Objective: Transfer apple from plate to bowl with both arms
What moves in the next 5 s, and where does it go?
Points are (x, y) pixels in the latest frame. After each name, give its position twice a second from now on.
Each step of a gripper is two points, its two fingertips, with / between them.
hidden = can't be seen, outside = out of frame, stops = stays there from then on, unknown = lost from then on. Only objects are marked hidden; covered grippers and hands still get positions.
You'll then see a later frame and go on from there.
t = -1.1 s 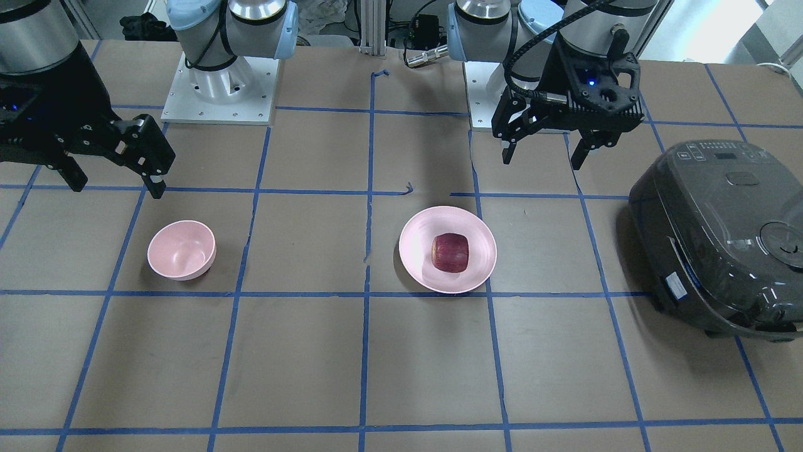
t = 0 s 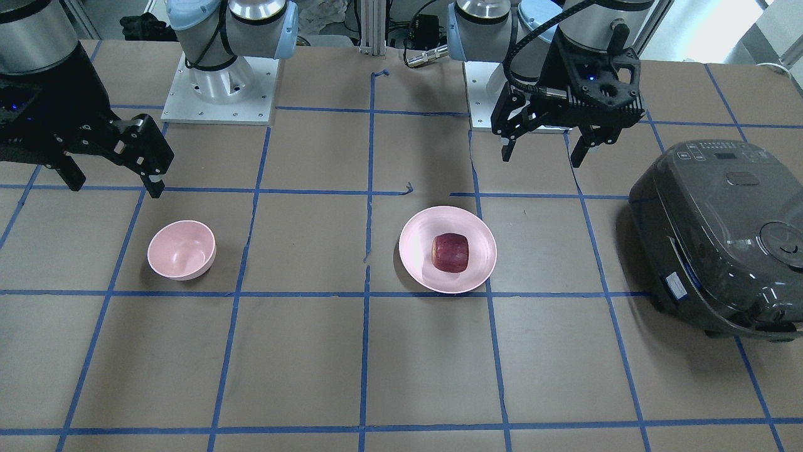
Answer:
small pink bowl: (182, 250) (182, 250) (182, 250) (182, 250) (182, 250) (182, 250) (182, 250) (182, 250) (182, 250) (194, 251) (227, 252)
robot's left gripper: (571, 164)/(508, 159) (568, 166)/(505, 161) (564, 173)/(502, 169) (560, 176)/(500, 173) (559, 176)/(499, 174) (558, 176)/(498, 174) (541, 183)/(483, 181) (493, 227)/(444, 225) (475, 243)/(431, 243) (470, 250)/(428, 250) (462, 250)/(431, 250)
robot's right gripper: (157, 192)/(84, 186) (160, 191)/(88, 185) (161, 191)/(90, 185) (160, 193)/(89, 187) (160, 193)/(88, 188) (161, 192)/(90, 187) (158, 188)/(88, 184) (128, 209)/(72, 208) (161, 237)/(116, 236) (174, 253)/(142, 254) (160, 257)/(158, 257)

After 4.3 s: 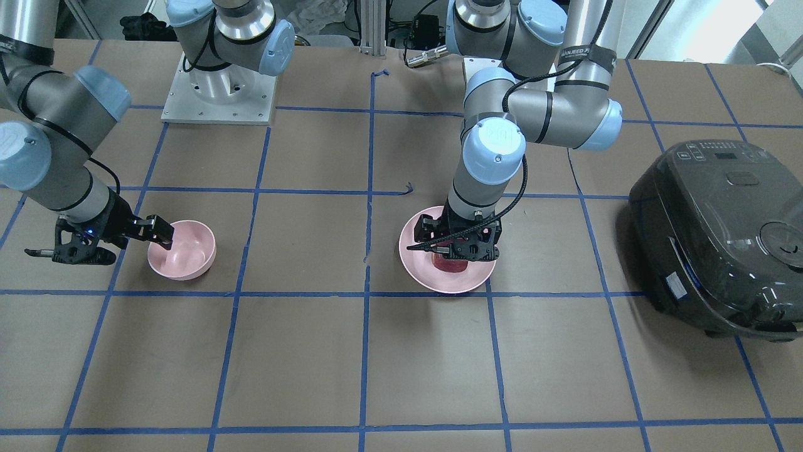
dark red apple: (450, 252) (445, 252) (440, 251) (434, 251) (430, 250) (399, 246) (361, 241) (319, 242) (307, 247) stops
small pink bowl: (182, 250) (215, 252) (248, 253) (286, 252) (300, 250) stops
robot's left gripper: (471, 248)/(428, 248) (463, 252)/(432, 251) (459, 248)/(427, 247) (450, 249)/(418, 247) (447, 247)/(414, 246) (433, 247)/(400, 246) (376, 233)/(342, 236) (331, 234)/(297, 236) (320, 244)/(287, 245) (327, 247)/(284, 248) (346, 245)/(298, 244)
robot's right gripper: (174, 249)/(135, 249) (165, 256)/(152, 257) (181, 260)/(179, 260) (262, 255)/(260, 255) (280, 250)/(277, 250) (257, 263)/(218, 262) (211, 231)/(147, 226) (194, 190)/(122, 184) (197, 163)/(127, 157) (204, 161)/(135, 154) (205, 162)/(136, 154)

